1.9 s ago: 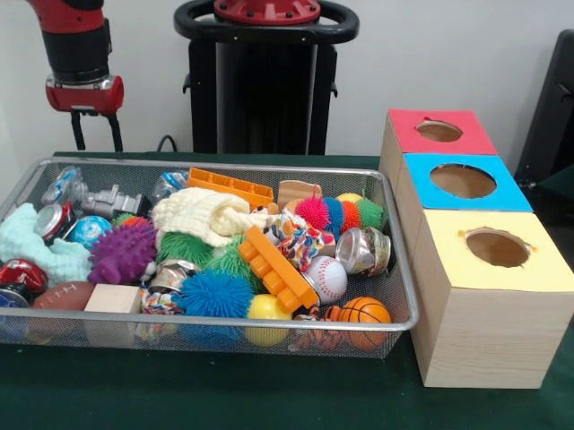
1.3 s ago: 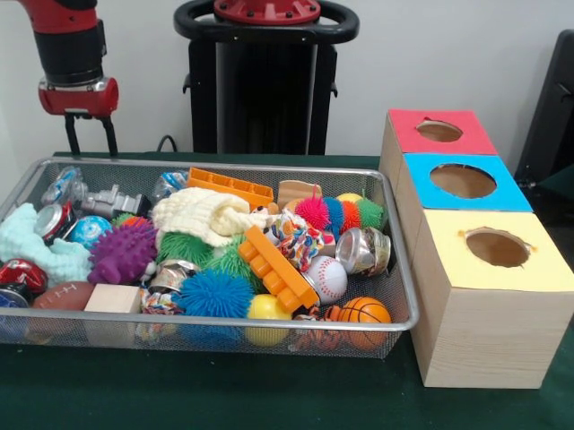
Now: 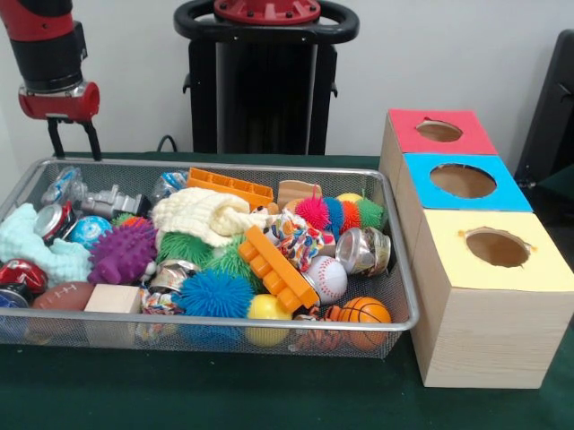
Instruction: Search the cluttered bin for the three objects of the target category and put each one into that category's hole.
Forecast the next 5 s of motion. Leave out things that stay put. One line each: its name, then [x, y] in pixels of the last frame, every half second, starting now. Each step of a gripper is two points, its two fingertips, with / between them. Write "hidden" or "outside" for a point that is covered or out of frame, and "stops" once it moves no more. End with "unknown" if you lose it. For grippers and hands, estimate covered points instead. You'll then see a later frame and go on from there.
gripper: [88, 160]/[62, 160] [91, 161]/[65, 160] [99, 160]/[73, 160] [103, 161]/[77, 161] [103, 161]/[77, 161] [99, 161]/[74, 162] [105, 162]/[79, 162] [129, 161]/[103, 162] [129, 156]/[101, 157] [103, 143]/[74, 142] [79, 152]/[49, 150]

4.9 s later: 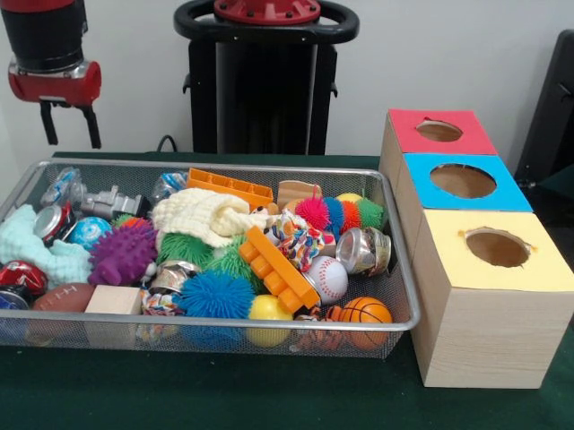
gripper: [85, 149]/[55, 147] [47, 173]/[17, 170] [28, 194]/outside [43, 205]/[10, 202] [71, 217]/[38, 214] [91, 213]/[59, 211] [34, 181]/[7, 177] outside [32, 150]/[8, 145] [68, 149]/[42, 145] [75, 148]/[50, 144]

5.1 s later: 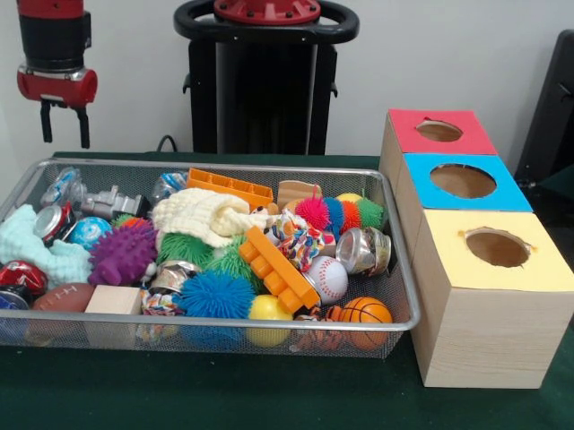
gripper: [75, 148]/[50, 144] [74, 148]/[49, 145] [72, 157]/[46, 153] [85, 170]/[57, 166] [99, 185]/[70, 182] [96, 186]/[68, 184] [81, 182]/[54, 178] [76, 180]/[50, 177] [88, 184]/[62, 181] [77, 183]/[77, 183] [77, 183]/[77, 183]

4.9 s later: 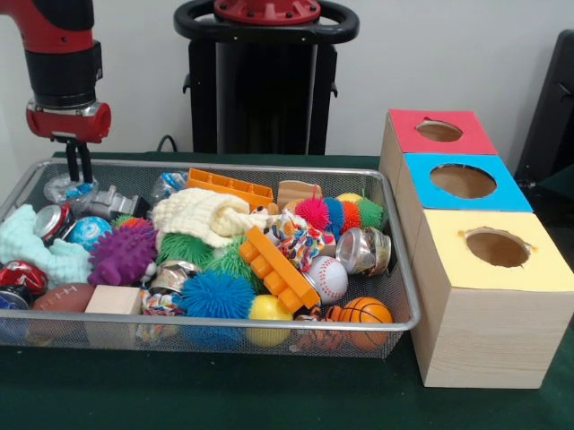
crushed clear plastic bottle: [71, 192] [68, 190] [71, 191] [66, 200] [56, 202] [56, 202] [38, 169] [8, 116] [1, 92] [33, 90] [131, 102]
gripper: [77, 183]/[77, 183] [91, 185]/[64, 182] [93, 188]/[67, 186] [78, 219]/[56, 216] [65, 220]/[51, 218] [64, 214]/[50, 212] [40, 169]/[25, 166] [10, 118]/outside [7, 103]/outside [61, 110]/[44, 106] [169, 118]/[151, 116]

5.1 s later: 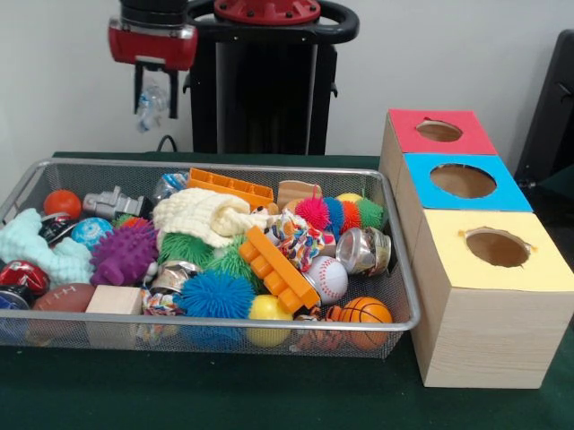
crushed clear plastic bottle: [152, 105] [185, 98] [170, 82] [206, 75] [283, 85] [310, 90] [298, 89] [327, 89] [380, 101] [395, 113] [396, 125]
gripper: [162, 118]/[145, 116] [195, 115]/[179, 114] [172, 92]/[156, 90] [217, 87]/[200, 85] [313, 97]/[298, 96] [323, 102]/[308, 102] [297, 99]/[281, 98] [337, 100]/[322, 99] [400, 113]/[386, 112] [405, 128]/[390, 128] [405, 136]/[390, 135]

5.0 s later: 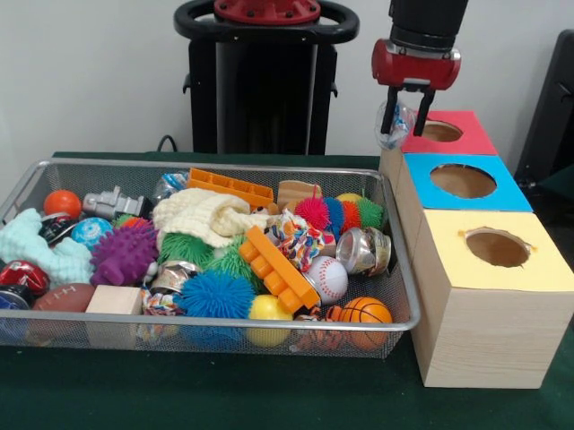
crushed clear plastic bottle: [396, 125] [399, 116] [376, 99] [347, 75] [382, 63] [451, 72] [496, 106] [511, 137] [519, 142] [498, 142] [466, 136]
gripper: [405, 136]/[390, 135] [409, 129]/[393, 128] [387, 113]/[369, 111] [350, 90]/[332, 86] [378, 78]/[359, 75] [458, 85]/[440, 83] [506, 119]/[489, 117] [522, 150]/[504, 149] [538, 155]/[519, 154] [515, 157]/[495, 156] [477, 151]/[457, 149]

